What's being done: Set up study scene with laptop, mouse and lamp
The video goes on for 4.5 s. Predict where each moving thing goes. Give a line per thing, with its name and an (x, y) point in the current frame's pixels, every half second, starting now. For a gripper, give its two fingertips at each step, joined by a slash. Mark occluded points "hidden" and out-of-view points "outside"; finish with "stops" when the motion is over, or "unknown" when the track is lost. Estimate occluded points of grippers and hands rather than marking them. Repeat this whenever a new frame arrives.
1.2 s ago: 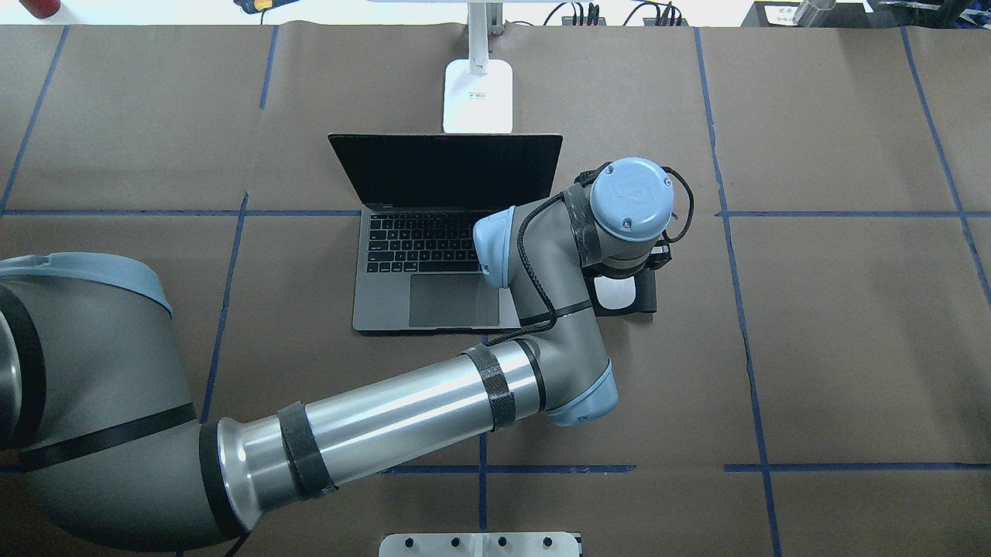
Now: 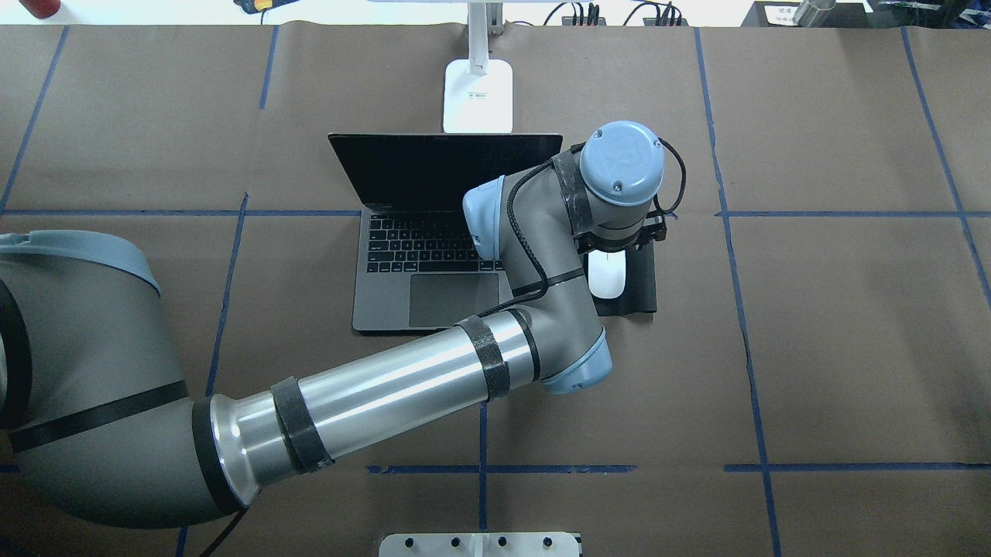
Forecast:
robot's left gripper: (578, 255)/(635, 246) (543, 277)/(600, 267) (461, 303)/(524, 295) (316, 293)/(384, 297) (133, 236)/(200, 252) outside outside outside outside outside

